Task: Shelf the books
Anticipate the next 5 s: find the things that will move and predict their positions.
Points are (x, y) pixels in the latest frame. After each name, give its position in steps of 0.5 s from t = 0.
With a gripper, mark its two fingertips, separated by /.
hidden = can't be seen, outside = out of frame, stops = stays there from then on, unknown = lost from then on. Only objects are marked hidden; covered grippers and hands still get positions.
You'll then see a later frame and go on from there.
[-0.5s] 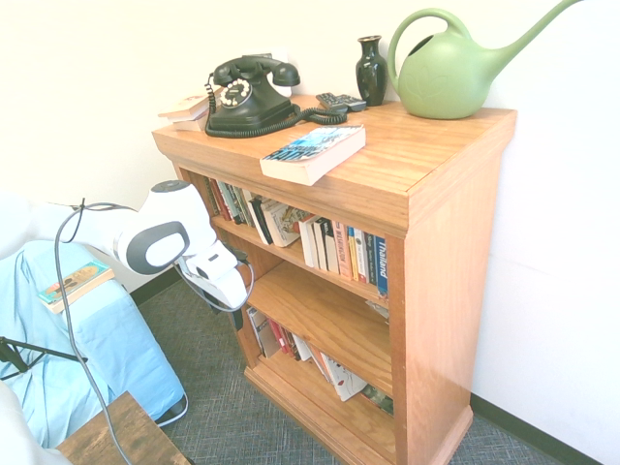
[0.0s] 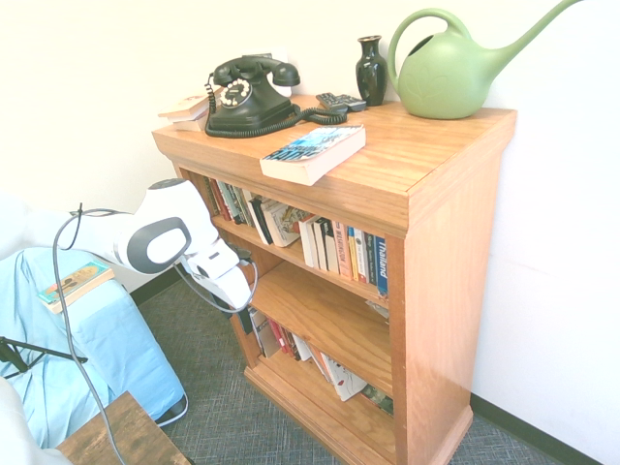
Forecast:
robot gripper: (249, 333)/(228, 316) (261, 270)/(249, 279) (272, 206)/(270, 242) (286, 160)/(291, 208) (291, 149)/(295, 196) (300, 145)/(304, 192) (304, 143)/(308, 189) (317, 142)/(319, 188) (317, 149)/(318, 185) (317, 155)/(318, 182) (308, 161)/(308, 181)

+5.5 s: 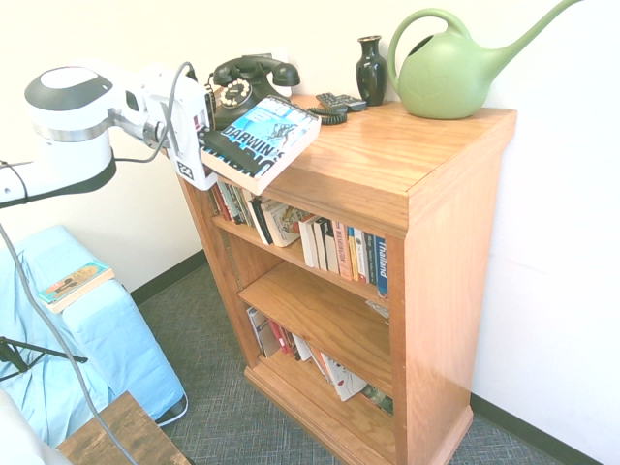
blue paperback book: (262, 143) (244, 188) (247, 230) (255, 261) (265, 250) (272, 238) (276, 231) (278, 226) (281, 222) stops
robot gripper: (259, 169)/(260, 185) (243, 212)/(240, 220) (250, 250)/(243, 251) (262, 277)/(251, 272) (272, 265)/(261, 260) (278, 252)/(267, 247) (281, 244)/(271, 239) (284, 238)/(274, 233) (287, 233)/(276, 228) (292, 233)/(274, 225) (286, 241)/(264, 230)

